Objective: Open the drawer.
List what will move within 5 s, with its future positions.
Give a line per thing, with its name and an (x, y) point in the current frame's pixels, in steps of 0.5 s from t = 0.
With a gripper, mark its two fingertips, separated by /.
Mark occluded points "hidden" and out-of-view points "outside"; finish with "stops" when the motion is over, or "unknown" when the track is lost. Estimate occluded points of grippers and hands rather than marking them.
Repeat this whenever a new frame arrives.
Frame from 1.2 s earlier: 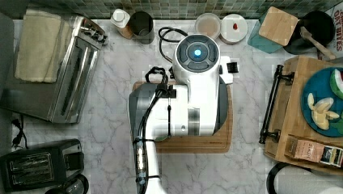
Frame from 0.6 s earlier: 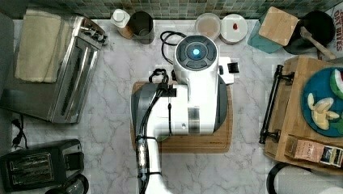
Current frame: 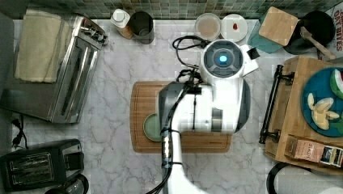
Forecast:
wooden drawer with black handle: (304, 113) (304, 113) (304, 113) (304, 113) (304, 113) (304, 113) (304, 113) (304, 113) (304, 113) (304, 113) (294, 110)
gripper: (230, 85)/(204, 77) (267, 93)/(241, 83) (286, 104)/(262, 91) (289, 99)/(265, 90) (283, 97)/(259, 91) (276, 101)/(253, 96) (278, 101)/(255, 95) (275, 107)/(254, 102) (273, 111)/(252, 105) (272, 111)/(251, 104) (267, 111)/(246, 102)

